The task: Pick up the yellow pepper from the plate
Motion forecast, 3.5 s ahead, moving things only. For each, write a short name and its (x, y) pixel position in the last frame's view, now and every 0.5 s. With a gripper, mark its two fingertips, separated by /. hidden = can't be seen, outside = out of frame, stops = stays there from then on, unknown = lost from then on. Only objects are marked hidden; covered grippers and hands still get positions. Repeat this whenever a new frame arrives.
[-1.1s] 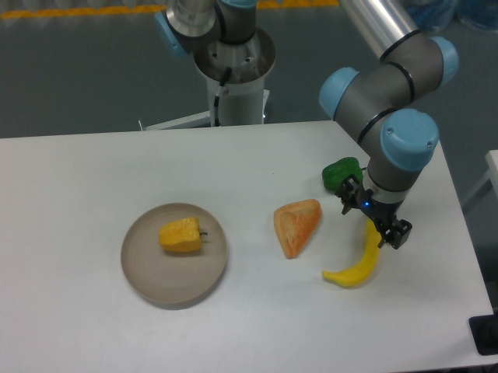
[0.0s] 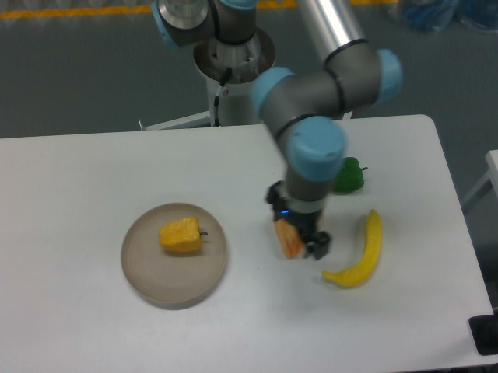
yellow pepper: (181, 235) (181, 235) (181, 235) (181, 235) (187, 235) (206, 232) (264, 225) (323, 217)
gripper: (313, 252)/(284, 219) (223, 256)/(202, 220) (193, 247)/(177, 211) (193, 254)/(179, 219) (186, 241)/(185, 237) (212, 235)/(209, 228) (308, 219)/(304, 215) (352, 213)/(348, 209)

